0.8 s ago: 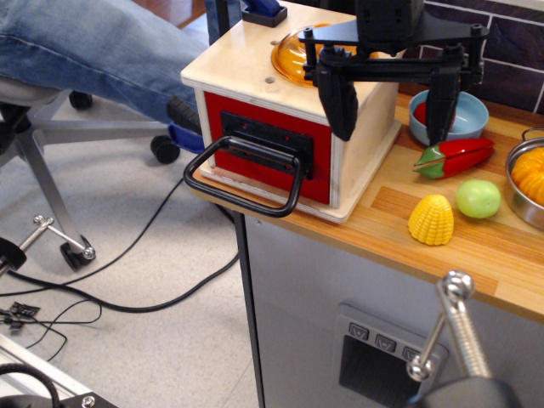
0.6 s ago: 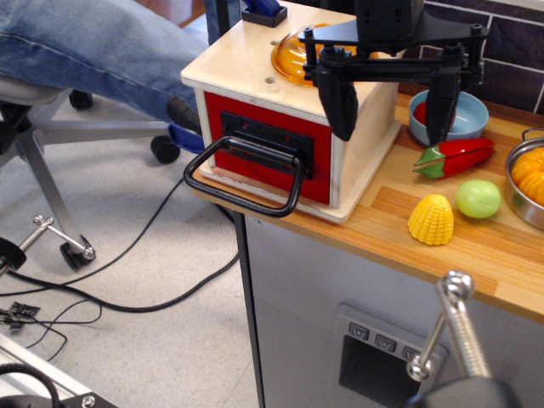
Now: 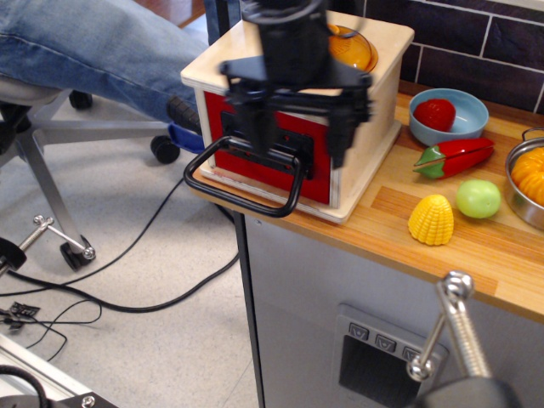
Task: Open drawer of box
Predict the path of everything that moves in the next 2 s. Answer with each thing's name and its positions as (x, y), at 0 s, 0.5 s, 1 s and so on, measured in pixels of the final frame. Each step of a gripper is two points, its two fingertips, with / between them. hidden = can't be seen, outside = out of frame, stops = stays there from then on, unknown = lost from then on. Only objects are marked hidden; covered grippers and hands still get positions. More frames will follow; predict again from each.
red drawer with black handle: (262, 155) (262, 155) (262, 155) (257, 163) (254, 167)
black robot gripper: (262, 155)/(337, 167) (219, 145)/(284, 163) (212, 165)/(271, 184) (205, 195)/(264, 216) (201, 212)/(259, 235)

